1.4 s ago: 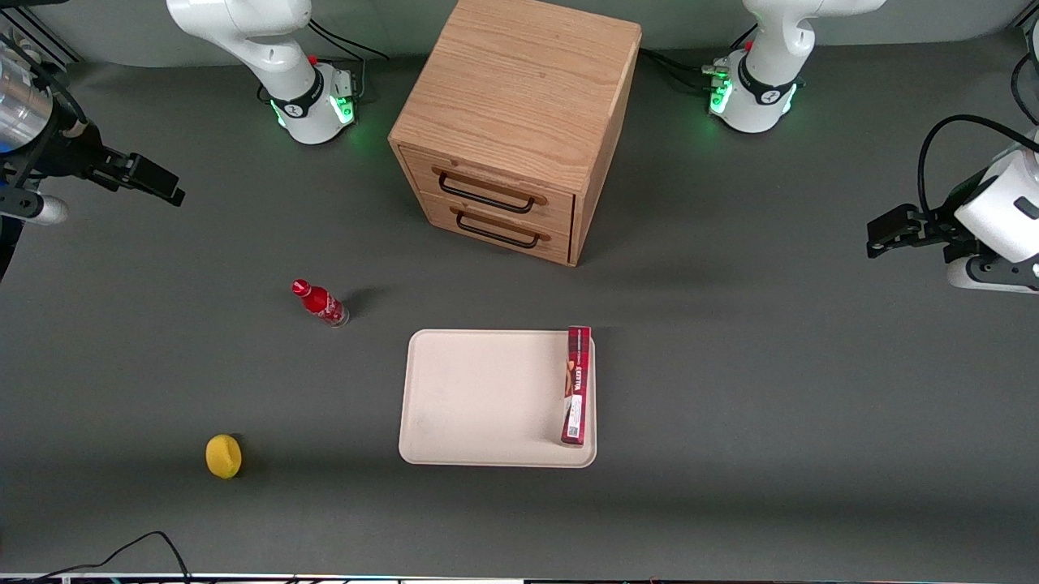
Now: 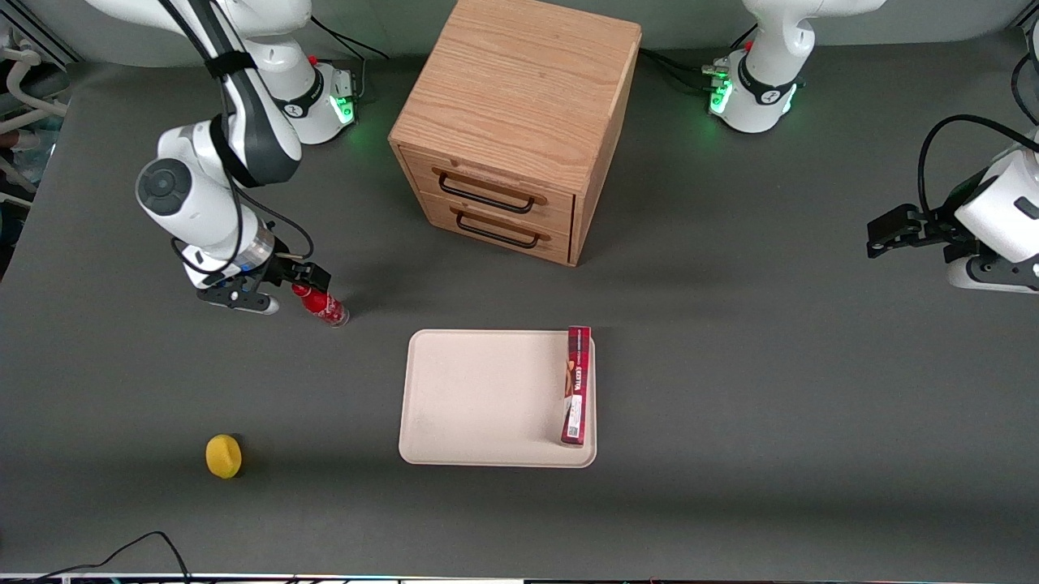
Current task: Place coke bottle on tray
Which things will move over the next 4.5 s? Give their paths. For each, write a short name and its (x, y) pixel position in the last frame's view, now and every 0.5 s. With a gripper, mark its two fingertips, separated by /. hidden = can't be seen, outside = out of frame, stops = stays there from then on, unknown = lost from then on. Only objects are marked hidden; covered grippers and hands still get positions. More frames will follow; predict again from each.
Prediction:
red coke bottle: (321, 303) (310, 298) (299, 293) (254, 270) (302, 305) (393, 384) (420, 424) stops
gripper: (282, 283)/(324, 290) (291, 292)/(322, 298) (296, 292)/(314, 295) (220, 253)/(243, 257) (258, 283)/(282, 290) (378, 381)/(394, 394) (401, 411)/(416, 424) (368, 386)/(408, 417) (200, 223)/(265, 237) (145, 201)/(200, 210)

